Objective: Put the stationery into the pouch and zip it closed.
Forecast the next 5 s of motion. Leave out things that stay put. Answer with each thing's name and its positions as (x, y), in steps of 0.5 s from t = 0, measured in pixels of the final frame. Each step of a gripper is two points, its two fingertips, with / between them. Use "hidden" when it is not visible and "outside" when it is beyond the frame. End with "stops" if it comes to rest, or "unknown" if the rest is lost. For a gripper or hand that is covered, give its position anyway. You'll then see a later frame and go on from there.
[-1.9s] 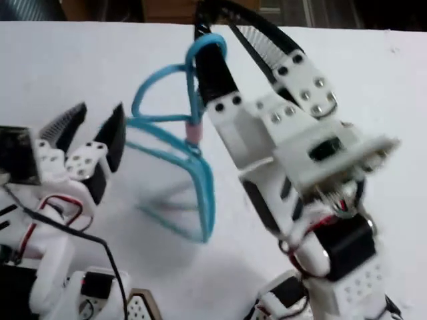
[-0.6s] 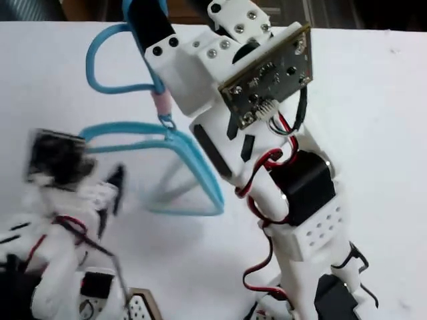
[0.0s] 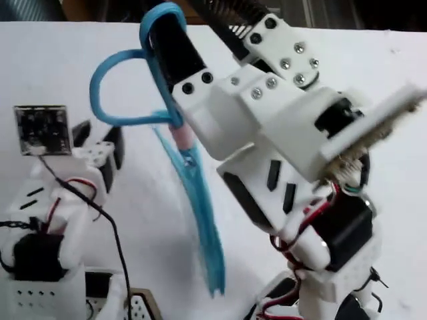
clear pouch with blue zipper: (191, 203) (164, 172) (163, 172) (161, 172) (165, 171) (165, 171) (158, 163) (152, 159) (152, 167) (152, 169) (151, 171)
left gripper: (120, 125)/(89, 120) (111, 101)/(79, 103) (129, 135)/(101, 141) (148, 169)/(124, 179) (153, 162)/(102, 145) (180, 140)/(133, 129) (168, 133)/(139, 128) (159, 131)/(144, 129) (156, 144)/(143, 140) (150, 149)/(135, 145) (143, 154)/(127, 151)
right gripper: (151, 0)/(177, 0) (140, 0)/(165, 0) (142, 0)/(167, 0) (145, 0)/(169, 0) (145, 0)/(169, 0) (145, 0)/(170, 0) (152, 0)/(177, 0) (158, 0)/(183, 0) outside outside outside

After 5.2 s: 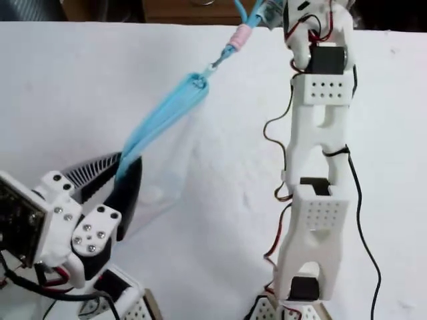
clear pouch with blue zipper: (151, 172) (151, 162) (152, 152) (160, 141) (163, 141) (168, 149) (188, 186) (207, 224) (215, 239) stops
left gripper: (141, 156)/(124, 153) (144, 137)/(130, 134) (148, 118)/(136, 116) (161, 107)/(150, 105) (168, 110)/(157, 107) (159, 125)/(150, 121) (106, 128)/(98, 126) (53, 132)/(47, 131) (40, 155)/(35, 155) (93, 191)/(88, 190) (109, 208)/(104, 206)
right gripper: outside outside (299, 19)/(319, 7) (243, 62)/(284, 35) (259, 186)/(323, 149) (272, 207)/(331, 190) (303, 187)/(339, 177) (334, 166)/(348, 163) (330, 181)/(335, 181) (289, 195)/(294, 195) (262, 207)/(268, 206)

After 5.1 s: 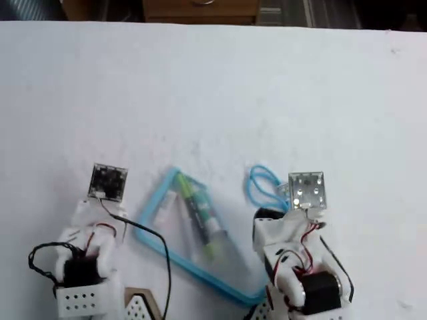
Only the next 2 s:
right gripper: (258, 210)/(264, 209) (256, 216)/(262, 215) (253, 219)/(259, 217) stops

